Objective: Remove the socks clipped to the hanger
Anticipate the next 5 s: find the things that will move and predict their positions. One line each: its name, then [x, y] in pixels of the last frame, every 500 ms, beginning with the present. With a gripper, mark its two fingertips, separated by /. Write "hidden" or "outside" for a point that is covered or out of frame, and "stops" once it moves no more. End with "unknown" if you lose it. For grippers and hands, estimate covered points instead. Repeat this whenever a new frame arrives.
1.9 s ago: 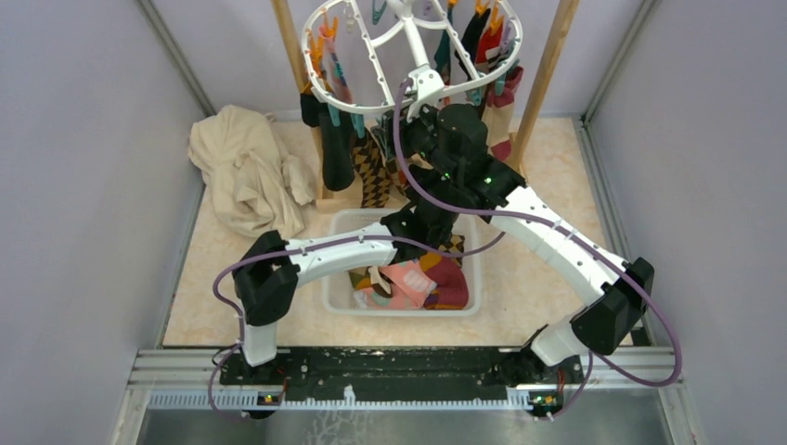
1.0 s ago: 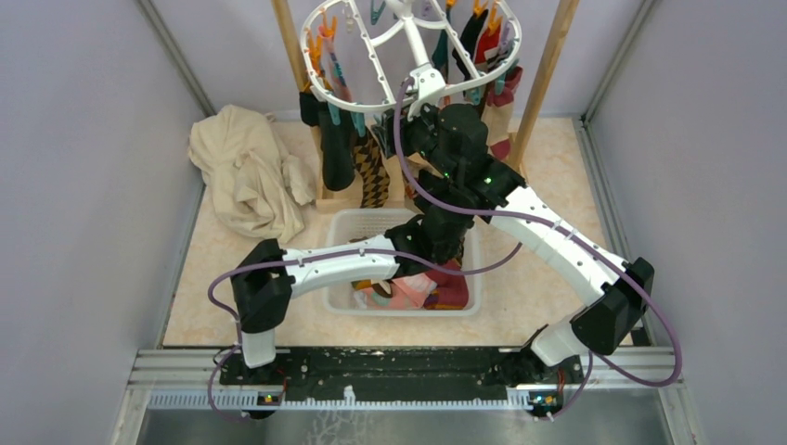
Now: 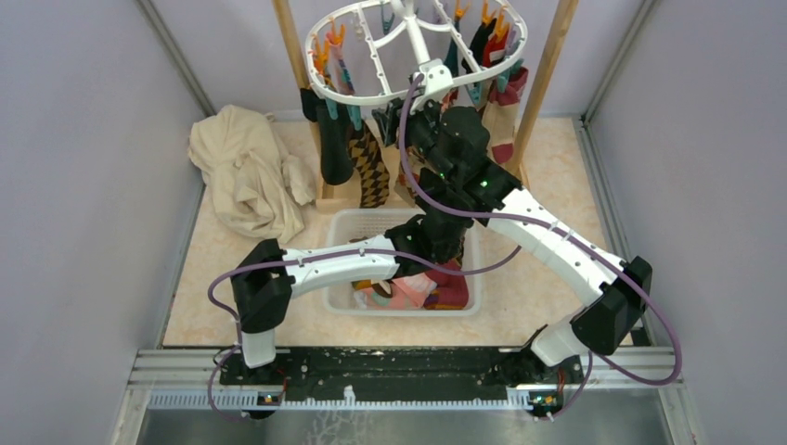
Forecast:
brown argyle sock: [412, 183] [413, 184] [419, 191] [425, 197] [418, 213] [389, 259] [379, 284] stops
beige sock with striped maroon toe: [500, 124] [503, 122] [500, 119] [497, 116] [494, 117] [494, 123] [493, 126] [490, 135] [487, 142] stops
robot's left gripper: [426, 170]/[426, 170] [427, 170]/[427, 170] [426, 171]/[426, 171] [422, 165]/[422, 165] [421, 192]/[421, 192] [390, 213]/[390, 213] [375, 255]/[375, 255] [369, 270]/[370, 271] [364, 267]/[386, 278] [364, 249]/[398, 266] [359, 248]/[392, 265]
robot's right gripper: [375, 109]/[395, 101] [381, 103]/[385, 101] [373, 112]/[399, 102] [410, 136]/[445, 124] [465, 139]/[504, 134] [476, 149]/[517, 146] [471, 169]/[510, 167] [464, 187]/[502, 185] [471, 187]/[509, 188] [472, 183]/[507, 188] [466, 169]/[496, 178]

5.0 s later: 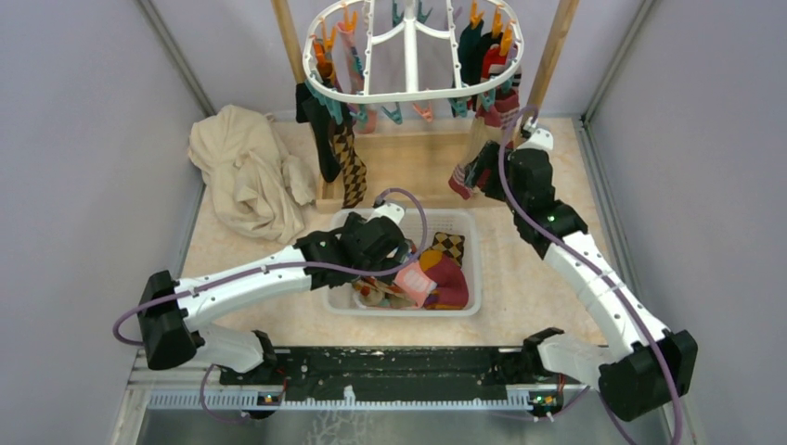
beige sock with striped maroon toe: [482, 146] [489, 138] [497, 131] [503, 124] [496, 125] [491, 126] [495, 123] [499, 120] [501, 116] [499, 114] [497, 111]
beige sock with purple-striped cuff: [502, 130] [503, 128] [508, 123] [513, 118] [508, 120] [503, 121] [506, 118] [509, 115] [511, 111] [511, 108] [510, 105]
robot's right gripper: [468, 167]/[498, 176] [484, 151]/[510, 165] [500, 132]/[525, 148] [515, 127]/[539, 146] [526, 124]/[551, 143] [499, 132]/[521, 145] [443, 138]/[468, 142] [467, 119]/[493, 128] [495, 105]/[519, 118] [502, 88]/[526, 101] [501, 90]/[524, 103]

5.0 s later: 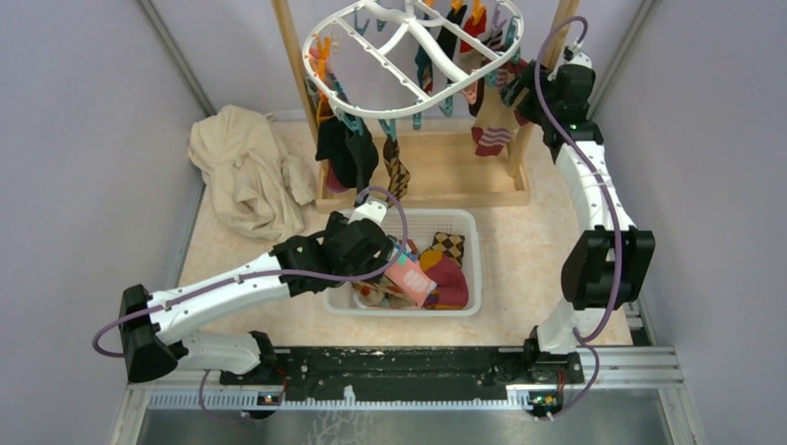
beige sock with striped maroon toe: [497, 111] [489, 118] [491, 118] [487, 123] [488, 131] [492, 138] [491, 141] [485, 141] [483, 146] [469, 153] [458, 163]
beige sock with purple-striped cuff: [510, 104] [502, 111] [505, 114] [500, 120] [500, 126] [505, 128] [504, 130] [502, 130] [502, 131] [499, 136] [496, 143]
robot's left gripper: [345, 245]/[380, 261] [344, 245]/[379, 261] [340, 245]/[374, 263] [337, 241]/[372, 258] [351, 231]/[388, 244] [364, 230]/[400, 244] [361, 236]/[397, 248] [367, 235]/[402, 248] [366, 237]/[400, 250] [366, 236]/[401, 249] [381, 231]/[414, 246]
robot's right gripper: [502, 91]/[525, 104] [508, 123]/[532, 136] [478, 167]/[503, 176] [475, 177]/[501, 185] [495, 160]/[517, 169] [488, 158]/[508, 165] [480, 161]/[496, 167] [477, 164]/[480, 165] [474, 172]/[475, 172] [458, 182]/[458, 182] [438, 190]/[439, 190]

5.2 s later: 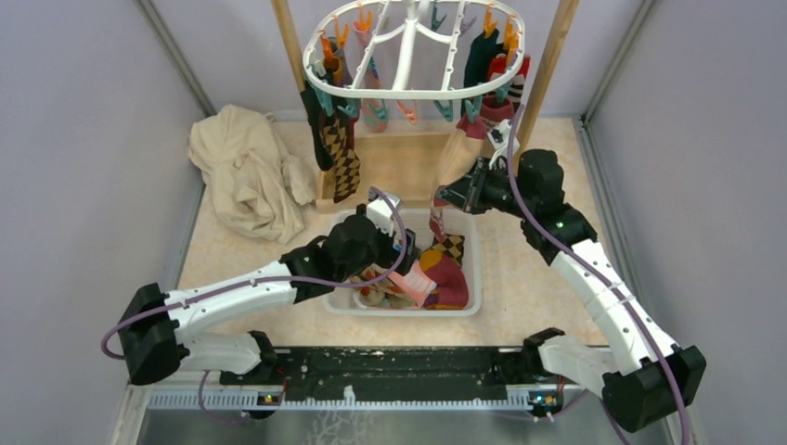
beige sock with striped maroon toe: [455, 168] [446, 173] [439, 175] [436, 175] [436, 177] [435, 179] [431, 179] [420, 198] [407, 225] [415, 234] [429, 231]
robot's left gripper: [389, 232]/[420, 249] [408, 224]/[434, 245] [410, 217]/[439, 237] [423, 217]/[423, 217] [417, 217]/[417, 217] [412, 216]/[412, 216] [406, 216]/[406, 216] [406, 216]/[406, 216] [406, 217]/[406, 217] [408, 219]/[408, 219] [418, 218]/[418, 218]
robot's right gripper: [437, 193]/[438, 193] [428, 199]/[428, 199] [420, 200]/[420, 200] [420, 202]/[420, 202] [432, 186]/[450, 181] [448, 133]/[469, 127] [444, 118]/[465, 112] [447, 105]/[465, 100] [455, 101]/[456, 100] [441, 109]/[469, 102] [461, 141]/[490, 135]

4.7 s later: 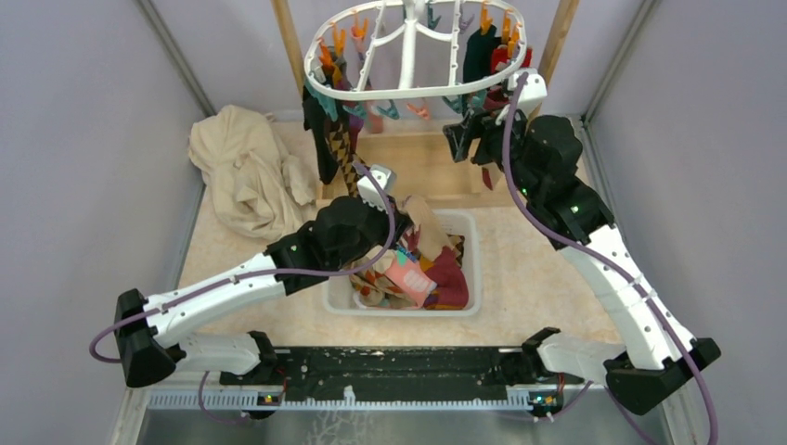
beige sock with striped maroon toe: [428, 231] [429, 231] [430, 243] [432, 255] [433, 266] stops
beige sock with purple-striped cuff: [491, 143] [500, 127] [498, 124] [501, 124] [503, 125] [502, 128] [500, 131] [500, 133] [501, 133] [505, 131] [507, 131]
robot's left gripper: [412, 217]/[412, 217] [424, 220]/[424, 220] [407, 238]/[415, 241] [387, 243]/[419, 252] [382, 231]/[416, 241] [356, 226]/[391, 234] [344, 224]/[379, 231] [343, 222]/[378, 230] [343, 223]/[378, 230] [345, 223]/[379, 231] [354, 224]/[387, 233]
robot's right gripper: [445, 126]/[474, 119] [469, 156]/[498, 151] [466, 169]/[494, 165] [464, 173]/[492, 169] [468, 181]/[495, 181] [470, 178]/[494, 181] [472, 171]/[490, 173] [480, 168]/[500, 173] [474, 165]/[493, 171] [484, 160]/[486, 161] [486, 160]/[487, 160]

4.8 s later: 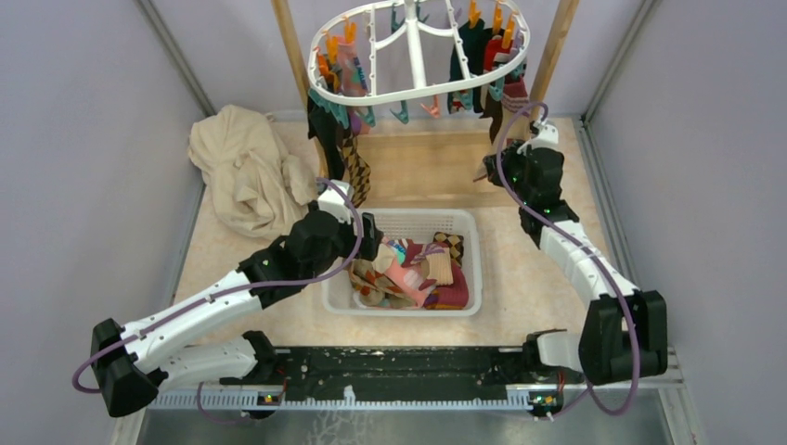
beige sock with purple-striped cuff: [508, 128] [507, 139] [492, 145] [480, 151] [474, 152] [488, 154] stops
robot's left gripper: [347, 224]/[381, 233] [372, 221]/[404, 233] [383, 218]/[413, 231] [388, 214]/[417, 230] [393, 210]/[422, 228] [383, 204]/[412, 222] [386, 212]/[413, 233] [405, 214]/[427, 237] [421, 211]/[442, 236] [432, 197]/[453, 221] [444, 193]/[457, 208]
robot's right gripper: [487, 158]/[487, 158] [481, 174]/[481, 174] [474, 186]/[475, 186] [450, 195]/[450, 195] [442, 196]/[443, 196] [458, 188]/[458, 188] [463, 194]/[463, 193] [455, 195]/[455, 195] stops

